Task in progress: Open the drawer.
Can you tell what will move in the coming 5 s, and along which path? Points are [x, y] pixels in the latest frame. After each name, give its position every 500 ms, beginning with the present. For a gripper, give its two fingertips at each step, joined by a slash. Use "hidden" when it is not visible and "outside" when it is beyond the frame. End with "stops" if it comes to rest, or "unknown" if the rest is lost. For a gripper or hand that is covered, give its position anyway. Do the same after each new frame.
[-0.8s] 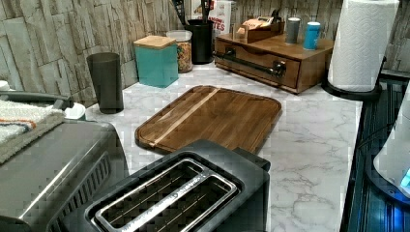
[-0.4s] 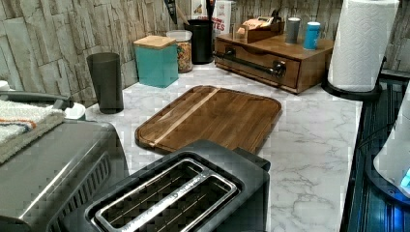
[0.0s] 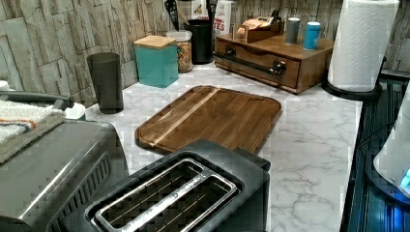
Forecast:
black robot gripper: [177, 30]/[211, 24] [190, 41]/[218, 34] [203, 51]/[225, 45] [218, 48]/[238, 41] [222, 48]/[242, 41] [222, 53]/[240, 46] [222, 61]/[240, 53] [228, 64]/[248, 56] [227, 72]/[248, 63] [227, 77]/[247, 67] [223, 77]/[244, 68]

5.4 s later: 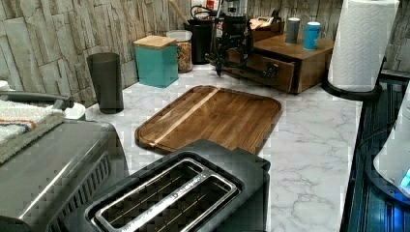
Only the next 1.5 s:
wooden drawer with black handle: [260, 61] [249, 66] [238, 72] [235, 72]
black robot gripper: [219, 77]/[241, 67] [203, 83]/[227, 74] [184, 90]/[210, 81] [181, 89]/[209, 79]

